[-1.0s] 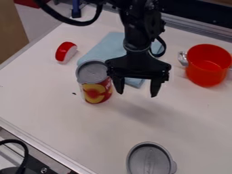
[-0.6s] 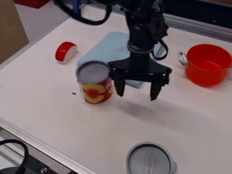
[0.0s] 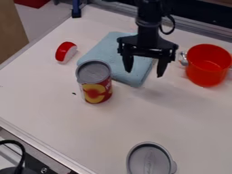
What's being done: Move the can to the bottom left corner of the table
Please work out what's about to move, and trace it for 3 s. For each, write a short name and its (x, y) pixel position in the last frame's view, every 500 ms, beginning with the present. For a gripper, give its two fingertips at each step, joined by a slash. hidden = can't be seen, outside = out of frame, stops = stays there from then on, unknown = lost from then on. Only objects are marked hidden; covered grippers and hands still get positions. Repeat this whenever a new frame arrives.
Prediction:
red and yellow can with gray lid: (95, 82) (95, 82) (95, 82) (78, 86) (62, 89) (40, 92) (25, 94)
black robot gripper: (129, 72)/(159, 77) (111, 55)/(135, 67) (105, 58)/(124, 72) (89, 66)/(104, 81) (73, 74)/(83, 90) (52, 78)/(60, 95) (37, 80)/(44, 97)

